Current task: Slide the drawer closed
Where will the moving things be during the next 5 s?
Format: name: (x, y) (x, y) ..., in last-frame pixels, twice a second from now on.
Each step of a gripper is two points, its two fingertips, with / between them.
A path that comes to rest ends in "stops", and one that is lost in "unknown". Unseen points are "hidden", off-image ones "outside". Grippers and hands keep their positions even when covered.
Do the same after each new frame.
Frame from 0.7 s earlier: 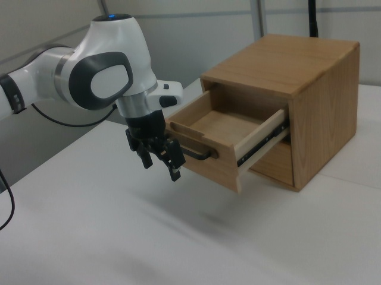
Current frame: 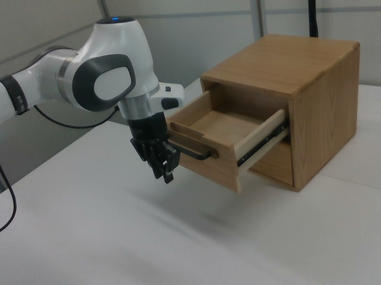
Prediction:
wooden drawer with black handle: (228, 137) (228, 137) (228, 137) (239, 128) (250, 119) (260, 111) (261, 110) (263, 108) (264, 107) (266, 106) (267, 105)
gripper: (171, 181)/(161, 176) (169, 181)/(169, 181) (187, 181)/(187, 181) (203, 171)/(202, 171) (225, 145)/(225, 145) (234, 128)/(233, 128) (236, 119)/(236, 118) (241, 111)/(241, 111) (245, 100)/(245, 100) (250, 98)/(250, 98) (251, 97)/(251, 97)

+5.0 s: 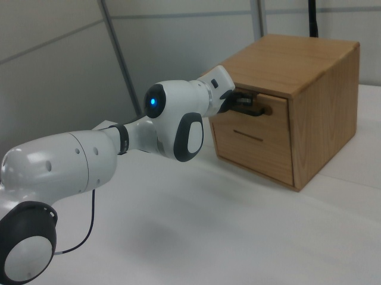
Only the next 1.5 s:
gripper: (251, 97)/(251, 97) (242, 103)/(241, 103) (205, 131)/(204, 131) unknown

